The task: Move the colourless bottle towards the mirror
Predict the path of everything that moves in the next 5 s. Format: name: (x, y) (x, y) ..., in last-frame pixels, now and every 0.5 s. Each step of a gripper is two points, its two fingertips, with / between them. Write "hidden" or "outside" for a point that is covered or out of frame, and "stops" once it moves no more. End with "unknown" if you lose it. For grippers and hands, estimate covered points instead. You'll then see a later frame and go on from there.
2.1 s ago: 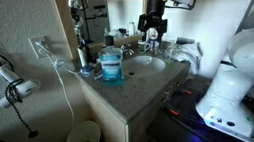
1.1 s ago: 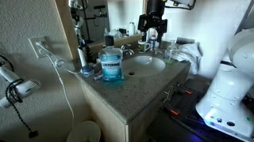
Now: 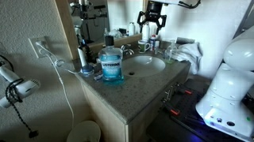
gripper: (155, 35)/(141, 33) (162, 32)/(149, 30) (173, 34)/(162, 32) (181, 37)/(172, 35) (184, 41)/(177, 39) (180, 40)/(175, 37) (178, 42)/(173, 38) (176, 42)/(172, 39) (175, 44)/(171, 41) (174, 44)/(172, 43) (173, 43)/(172, 42)

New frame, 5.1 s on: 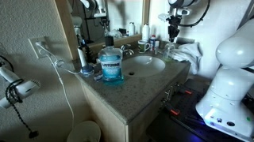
clear soap pump bottle: (169, 52) (160, 45) (150, 39) (141, 37) (137, 38) (134, 40) (135, 42) (135, 43) (135, 44) stops
gripper: (172, 42)/(170, 41) (165, 34)/(163, 32) (153, 26)/(151, 25) (144, 26)/(141, 25) (139, 28)/(136, 27) (136, 32)/(134, 31) (137, 35)/(134, 34) (138, 37)/(135, 37) (137, 38)/(134, 37) (135, 37)/(132, 37) (135, 38)/(132, 37)

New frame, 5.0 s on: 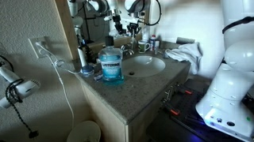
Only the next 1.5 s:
gripper: (135, 38)/(132, 37) (137, 37)/(131, 35) (138, 35)/(130, 32) (141, 27)/(132, 25)

